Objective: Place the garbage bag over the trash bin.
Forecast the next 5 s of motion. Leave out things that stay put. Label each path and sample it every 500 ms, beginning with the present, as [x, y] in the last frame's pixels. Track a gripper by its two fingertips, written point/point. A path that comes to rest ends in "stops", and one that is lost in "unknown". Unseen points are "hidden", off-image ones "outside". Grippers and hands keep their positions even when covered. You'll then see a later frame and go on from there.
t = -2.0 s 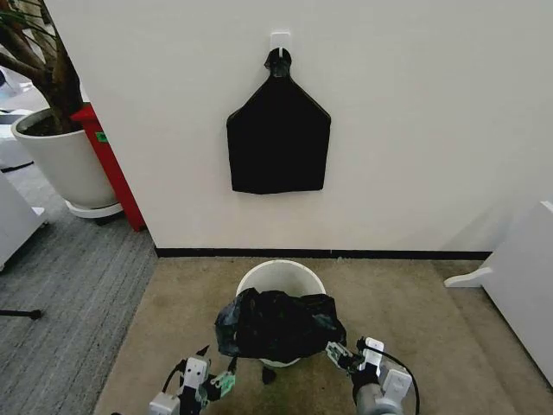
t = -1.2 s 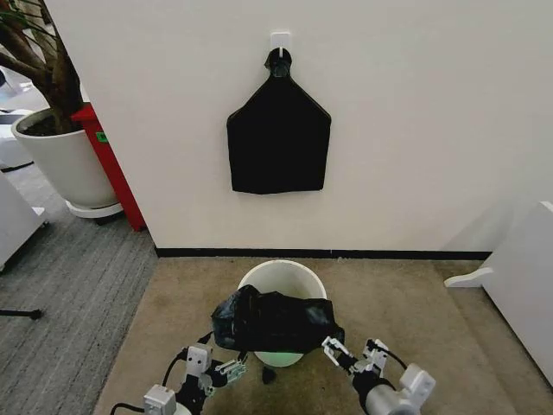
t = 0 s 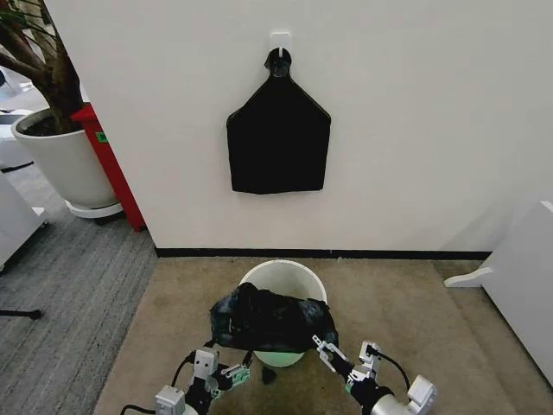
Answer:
black garbage bag: [273, 321] [278, 321] [278, 322] [276, 324] [277, 326] [276, 325] [276, 325] [276, 326] [283, 321] [285, 326] [282, 326]
robot's left gripper: [217, 340]/[251, 348] [216, 339]/[250, 348] [220, 339]/[253, 348] [221, 341]/[255, 350] [220, 342]/[252, 351] [219, 338]/[250, 347] [217, 342]/[250, 351] [206, 350]/[239, 362] [223, 329]/[255, 340] [222, 334]/[253, 346] [205, 336]/[236, 342]
robot's right gripper: [325, 345]/[308, 329] [322, 324]/[310, 316] [328, 336]/[308, 328] [347, 328]/[325, 316] [339, 333]/[317, 321] [347, 334]/[325, 320] [349, 333]/[326, 319] [348, 333]/[326, 320] [350, 332]/[328, 319] stops

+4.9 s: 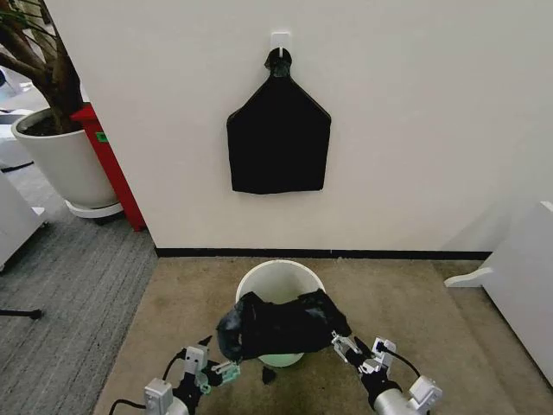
robot's left gripper: [211, 339]/[242, 347] [198, 330]/[229, 336] [197, 324]/[227, 331] [204, 326]/[235, 335] [199, 327]/[228, 334] [210, 326]/[239, 336] [213, 320]/[243, 335] [196, 311]/[224, 326] [201, 306]/[227, 327] [211, 282]/[237, 304] [214, 279]/[240, 300]
robot's right gripper: [351, 334]/[329, 321] [362, 334]/[341, 319] [366, 330]/[348, 313] [362, 344]/[337, 335] [367, 346]/[345, 332] [366, 347]/[342, 334] [370, 340]/[339, 345] [364, 343]/[333, 351] [357, 354]/[325, 375] [342, 325]/[306, 337] [332, 342]/[314, 347]

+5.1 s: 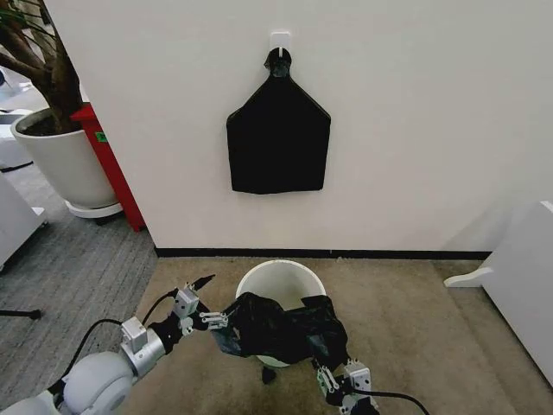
black garbage bag: [281, 329] [281, 329] [281, 329] [281, 329] [281, 328] [279, 325] [268, 316] [266, 313] stops
robot's left gripper: [214, 277]/[239, 299] [221, 273]/[244, 298] [244, 267]/[257, 301] [263, 279]/[269, 312] [275, 295]/[277, 309] [266, 285]/[266, 285] [241, 286]/[241, 286] [254, 272]/[256, 277] [228, 273]/[239, 294] [211, 266]/[238, 283] [205, 329]/[235, 331]
robot's right gripper: [329, 344]/[315, 347] [327, 341]/[327, 341] [332, 326]/[331, 326] [333, 323]/[333, 323] [332, 322]/[332, 322] [336, 314]/[336, 314] [334, 309]/[334, 309] [343, 308]/[340, 309] [355, 310]/[331, 312] [349, 300]/[314, 315] [338, 301]/[310, 312]

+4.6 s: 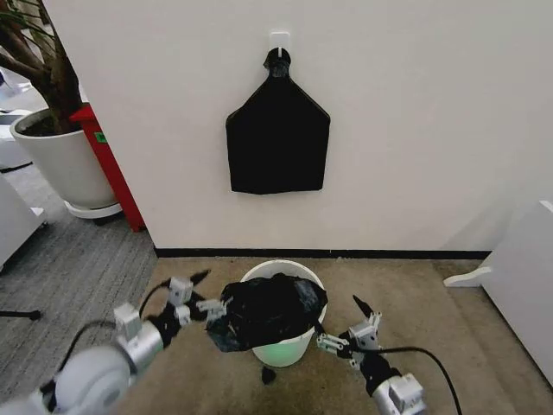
black garbage bag: [266, 311] [266, 311] [266, 310] [265, 310] [266, 310] [267, 307] [269, 305] [269, 306] [270, 305] [271, 305] [273, 321]
robot's left gripper: [209, 278]/[236, 292] [210, 343]/[240, 342] [217, 357]/[244, 350] [218, 355]/[244, 347] [222, 353]/[247, 345] [230, 353]/[252, 340] [237, 350]/[252, 334] [236, 343]/[243, 338] [236, 337]/[236, 337] [228, 332]/[228, 332] [229, 341]/[229, 341]
robot's right gripper: [348, 296]/[314, 312] [334, 300]/[308, 309] [329, 301]/[305, 307] [319, 300]/[302, 302] [316, 298]/[309, 298] [316, 294]/[316, 294] [319, 295]/[319, 295] [319, 298]/[319, 298] [322, 299]/[322, 299] [334, 309]/[333, 309] [340, 331]/[340, 331]

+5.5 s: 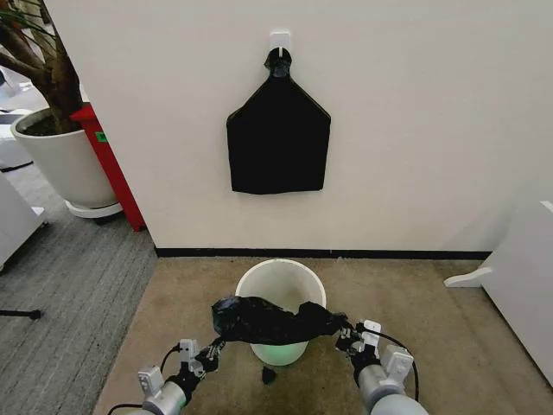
black garbage bag: [276, 321] [278, 321] [280, 323] [280, 323] [280, 323] [280, 323] [280, 323] [280, 323] [273, 316] [264, 295] [266, 283]
white trash bin: [281, 310] [281, 310] [281, 310] [281, 310] [281, 310] [281, 310] [281, 310] [281, 310] [279, 301] [282, 285] [290, 284]
robot's left gripper: [227, 336]/[227, 336] [226, 344]/[237, 347] [218, 359]/[240, 372] [168, 302]/[204, 302] [140, 304]/[184, 299] [134, 294]/[178, 289] [138, 284]/[180, 278] [137, 282]/[179, 275] [133, 279]/[177, 272] [136, 276]/[179, 269] [139, 272]/[182, 266]
robot's right gripper: [340, 319]/[340, 319] [346, 329]/[332, 325] [368, 328]/[333, 322] [379, 249]/[344, 259] [318, 235]/[299, 256] [292, 247]/[279, 270] [291, 256]/[280, 274] [288, 265]/[281, 276] [285, 269]/[283, 272] [301, 249]/[301, 249] [323, 264]/[323, 264]

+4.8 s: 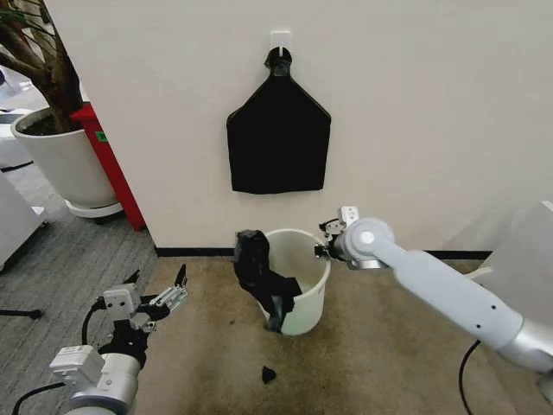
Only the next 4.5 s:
black garbage bag: [265, 280] [267, 287] [268, 294] [265, 300] [269, 305] stops
white trash bin: [289, 280] [291, 290] [293, 301] [291, 306] stops
robot's left gripper: [138, 273]/[181, 267] [138, 273]/[181, 266] [136, 277]/[177, 269] [137, 277]/[178, 269] [144, 270]/[185, 264] [167, 262]/[205, 265] [198, 259]/[232, 262] [216, 275]/[248, 280] [235, 280]/[265, 284] [236, 286]/[266, 288]
robot's right gripper: [317, 253]/[317, 253] [330, 273]/[330, 273] [332, 290]/[331, 289] [327, 293]/[323, 291] [347, 290]/[326, 281] [372, 276]/[339, 269] [374, 274]/[341, 265] [376, 278]/[343, 268] [373, 282]/[341, 272] [375, 283]/[343, 273]

